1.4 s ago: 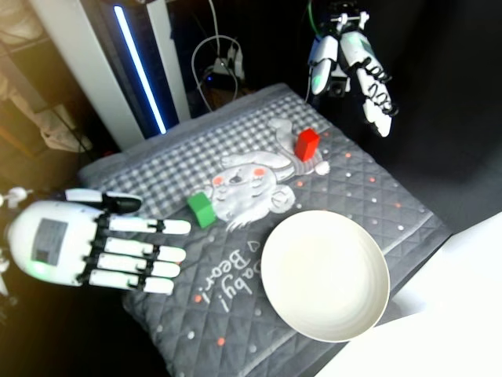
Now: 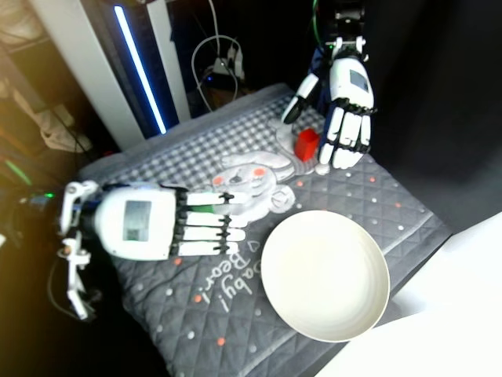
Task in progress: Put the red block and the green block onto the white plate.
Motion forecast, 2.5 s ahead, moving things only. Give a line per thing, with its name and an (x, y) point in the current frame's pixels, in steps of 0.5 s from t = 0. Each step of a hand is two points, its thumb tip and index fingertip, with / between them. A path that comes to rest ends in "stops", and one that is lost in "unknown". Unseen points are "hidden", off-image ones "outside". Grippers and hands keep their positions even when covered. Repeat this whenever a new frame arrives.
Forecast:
red block: (307, 145) (305, 143) (304, 142) (315, 178) (330, 225) (313, 236)
green block: (202, 210) (199, 209) (197, 208) (240, 233) (294, 263) (297, 275)
left white robot hand: (187, 192)/(249, 198) (186, 197)/(238, 206) (185, 202)/(226, 214) (228, 222)/(278, 242) (282, 244)/(345, 275) (196, 181)/(249, 208)
right white robot hand: (285, 122)/(323, 163) (290, 127)/(314, 162) (294, 133)/(305, 160) (303, 167)/(322, 198) (312, 207)/(345, 246) (304, 109)/(370, 141)

